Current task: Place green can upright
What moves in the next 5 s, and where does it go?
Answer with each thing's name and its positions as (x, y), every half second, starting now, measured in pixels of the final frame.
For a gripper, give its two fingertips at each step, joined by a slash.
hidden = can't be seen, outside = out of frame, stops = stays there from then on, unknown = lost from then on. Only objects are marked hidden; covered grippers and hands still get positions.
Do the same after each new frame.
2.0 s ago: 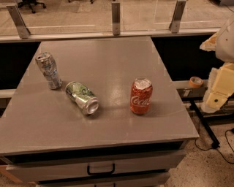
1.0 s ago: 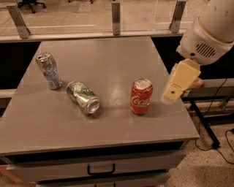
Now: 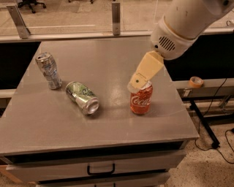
green can: (83, 98) (83, 98) (83, 98) (83, 98) (83, 98) (83, 98) (83, 98) (83, 98) (85, 96) (89, 81) (92, 66)
robot gripper: (132, 89)/(154, 45) (104, 85)/(135, 45) (85, 84)/(126, 51) (75, 85)/(122, 57) (71, 87)/(120, 58) (65, 93)/(114, 64) (58, 100)/(107, 72) (61, 104)/(103, 79) (72, 105)/(96, 89) (76, 88)/(97, 74) (80, 72)/(97, 59)

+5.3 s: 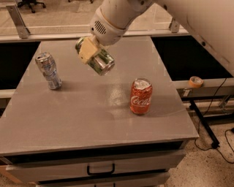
green can: (95, 56) (95, 52) (94, 51) (96, 51) (100, 51) (106, 52) (111, 56) (114, 57) (116, 59) (118, 63) (120, 65)
robot gripper: (83, 61)/(98, 50) (85, 55)/(96, 45) (83, 56)/(94, 45) (87, 56)/(97, 45) (91, 54)/(101, 44) (98, 55)/(105, 44) (104, 58)/(110, 46) (107, 60)/(113, 48) (110, 61)/(115, 50) (112, 66)/(117, 53) (116, 73)/(120, 51)

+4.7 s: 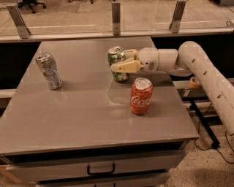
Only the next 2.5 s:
robot gripper: (112, 68)/(117, 54) (118, 76)/(122, 50) (120, 77)/(124, 48) (119, 73)/(125, 43) (119, 63)/(127, 33) (128, 57)/(144, 23)

